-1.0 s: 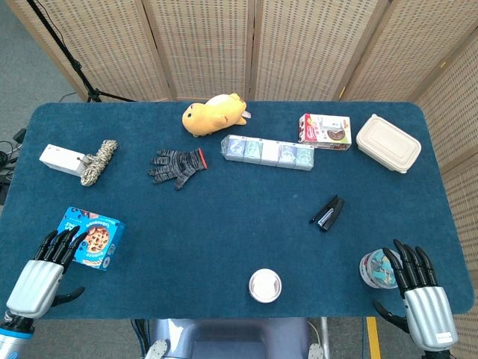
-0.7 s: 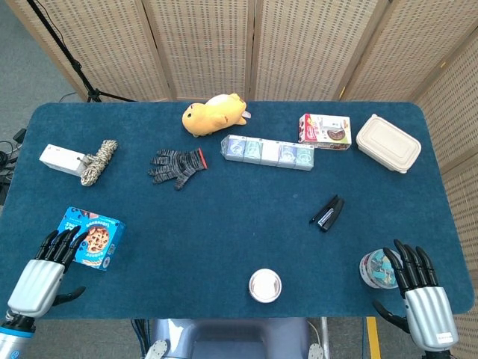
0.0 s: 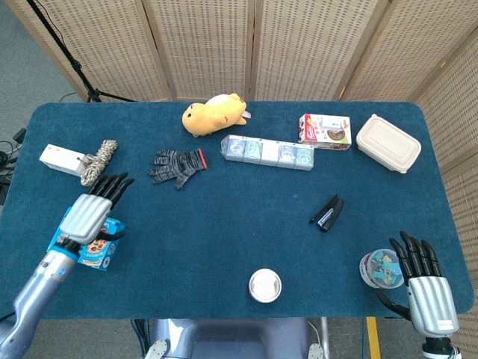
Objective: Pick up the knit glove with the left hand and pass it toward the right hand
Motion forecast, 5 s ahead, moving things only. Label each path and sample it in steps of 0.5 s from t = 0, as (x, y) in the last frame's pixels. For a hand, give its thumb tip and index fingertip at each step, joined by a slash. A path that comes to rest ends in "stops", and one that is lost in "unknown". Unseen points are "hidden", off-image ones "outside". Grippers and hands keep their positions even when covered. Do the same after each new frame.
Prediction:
grey knit glove with red cuff: (178, 166) (178, 166) (178, 166) (180, 166) (181, 165) (179, 164) (176, 166) (173, 168) (189, 169) (229, 188) (250, 197)
left robot hand: (125, 233)/(134, 179) (152, 199)/(165, 151) (167, 188)/(181, 144) (176, 189)/(189, 147) (177, 188)/(189, 151) (172, 180)/(181, 158) (168, 177)/(177, 160) (164, 179)/(174, 162) (181, 180)/(191, 162) (220, 190)/(233, 177) (241, 199)/(254, 185)
right robot hand: (377, 292)/(391, 239) (393, 280)/(412, 227) (393, 277)/(411, 224) (394, 275)/(413, 223) (396, 276)/(415, 224) (395, 277)/(414, 225) (392, 279)/(410, 226) (391, 279)/(409, 227) (382, 281)/(394, 229) (343, 280)/(335, 228) (317, 282)/(305, 232)

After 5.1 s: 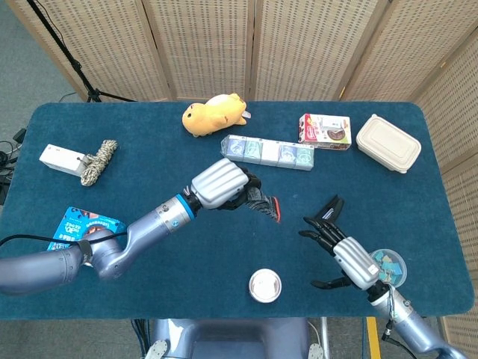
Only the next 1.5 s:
right robot hand: (311, 283)/(299, 233) (297, 283)/(288, 227) (292, 278)/(285, 221) (291, 273)/(286, 216)

